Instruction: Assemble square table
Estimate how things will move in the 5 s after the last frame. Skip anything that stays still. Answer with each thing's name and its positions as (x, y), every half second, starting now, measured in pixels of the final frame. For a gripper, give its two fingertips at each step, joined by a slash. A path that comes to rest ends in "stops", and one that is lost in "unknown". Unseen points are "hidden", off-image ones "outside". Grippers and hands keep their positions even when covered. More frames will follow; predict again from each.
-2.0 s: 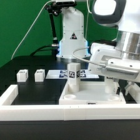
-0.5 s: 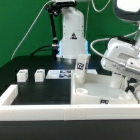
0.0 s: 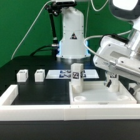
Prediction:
gripper: (128, 94)/(112, 89) (129, 83)/(106, 75) (127, 80)/(104, 73) (117, 78)/(95, 70) (100, 69)/(86, 62) (96, 69)/(89, 63) (80, 65)/(85, 62) (55, 56)/(69, 56) (44, 58)/(64, 59) (44, 59)/(67, 61) (29, 60)/(51, 59)

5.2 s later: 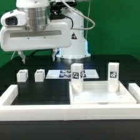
white table leg with markers: (40, 75) (40, 75) (40, 75) (40, 75) (40, 75) (40, 75) (40, 75) (40, 75) (40, 75) (41, 75) (44, 72)
gripper: (28, 63)/(49, 61) (29, 63)/(50, 61) (32, 68)/(51, 67) (31, 69)/(50, 68) (32, 70)/(50, 69) (31, 71)/(48, 71) (30, 71)/(48, 71) (31, 71)/(49, 71) (33, 74)/(50, 73) (35, 74)/(48, 73) (38, 75)/(46, 74)

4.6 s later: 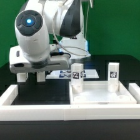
white table leg with markers: (41, 75) (44, 72) (47, 68) (47, 67) (46, 65) (42, 61) (41, 64) (55, 62) (62, 63) (75, 65) (93, 68)
gripper: (36, 75)/(46, 74) (38, 75)/(46, 74) (43, 64)/(51, 63) (42, 67)/(50, 66) (40, 64)/(49, 63) (36, 59)/(46, 58) (33, 59)/(43, 59) (54, 57)/(65, 57) (55, 59)/(65, 58) (73, 62)/(84, 61) (86, 63)/(97, 62)

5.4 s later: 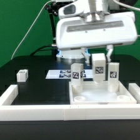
white square tabletop with two attached legs: (101, 92) (101, 92) (101, 92) (101, 92) (101, 92) (100, 92) (98, 91) stops
white table leg with markers: (99, 69) (112, 71) (111, 73) (120, 75) (125, 80) (124, 81) (123, 83) stops
gripper: (94, 65)/(106, 64) (106, 66)/(117, 65) (104, 68)/(116, 68) (114, 70)/(126, 69) (118, 75)/(130, 74) (117, 77)/(129, 76) (116, 78)/(127, 78) (115, 79)/(126, 79) (110, 80)/(131, 79) (108, 80)/(133, 79) (110, 75)/(134, 73)

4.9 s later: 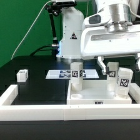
white square tabletop with two attached legs: (98, 91) (98, 91) (98, 91) (98, 91) (98, 91) (98, 91) (99, 92) (101, 92) stops
white table leg with markers: (124, 83) (124, 83) (124, 83) (123, 83) (121, 83) (120, 82) (123, 83) (126, 83) (127, 83) stops
gripper: (109, 74)/(134, 72) (113, 78)/(137, 74) (108, 79)/(132, 74) (106, 78)/(131, 74) (110, 77)/(125, 75) (112, 77)/(124, 75) (117, 76)/(128, 77) (120, 76)/(130, 78) (118, 75)/(134, 79) (115, 77)/outside (114, 78)/(139, 76)

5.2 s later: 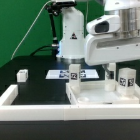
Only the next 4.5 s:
white square tabletop with two attached legs: (101, 92) (101, 92) (100, 92) (101, 92) (103, 93) (105, 92) (108, 92) stops
white table leg with markers: (127, 83) (127, 83) (126, 83) (125, 83) (127, 84) (130, 84) (132, 84) stops
gripper: (114, 79)/(139, 75) (116, 80)/(136, 75) (121, 79)/(130, 77) (121, 79)/(132, 78) (122, 79)/(133, 79) (125, 79)/(134, 80) (121, 78)/outside (121, 79)/outside (122, 80)/outside (128, 80)/(139, 78)

